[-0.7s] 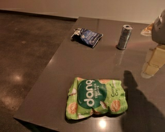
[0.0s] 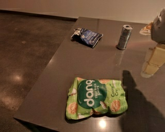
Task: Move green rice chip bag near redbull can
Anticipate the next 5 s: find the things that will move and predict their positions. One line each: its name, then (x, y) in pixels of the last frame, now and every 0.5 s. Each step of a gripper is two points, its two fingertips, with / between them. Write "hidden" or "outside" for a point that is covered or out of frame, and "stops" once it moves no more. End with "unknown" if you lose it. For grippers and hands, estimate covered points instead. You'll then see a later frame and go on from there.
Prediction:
green rice chip bag: (96, 98) (96, 98) (96, 98) (96, 98) (96, 98) (96, 98) (96, 98) (95, 98) (94, 97) (95, 91) (96, 80)
robot gripper: (140, 33)/(145, 76) (129, 44)/(143, 90) (118, 55)/(141, 104) (107, 67)/(137, 118) (97, 79)/(129, 131) (91, 79)/(119, 131) (89, 74)/(112, 127) (90, 72)/(108, 118) (94, 75)/(107, 107) (97, 73)/(105, 94) (100, 63)/(104, 80)

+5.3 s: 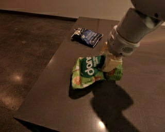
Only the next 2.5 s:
green rice chip bag: (96, 71) (99, 59) (107, 53) (114, 50) (118, 51) (122, 51)
robot gripper: (101, 55)/(103, 71) (104, 45)/(105, 59) (111, 41)/(112, 54) (118, 38)/(119, 51) (122, 39)/(122, 51) (126, 40)/(126, 51)

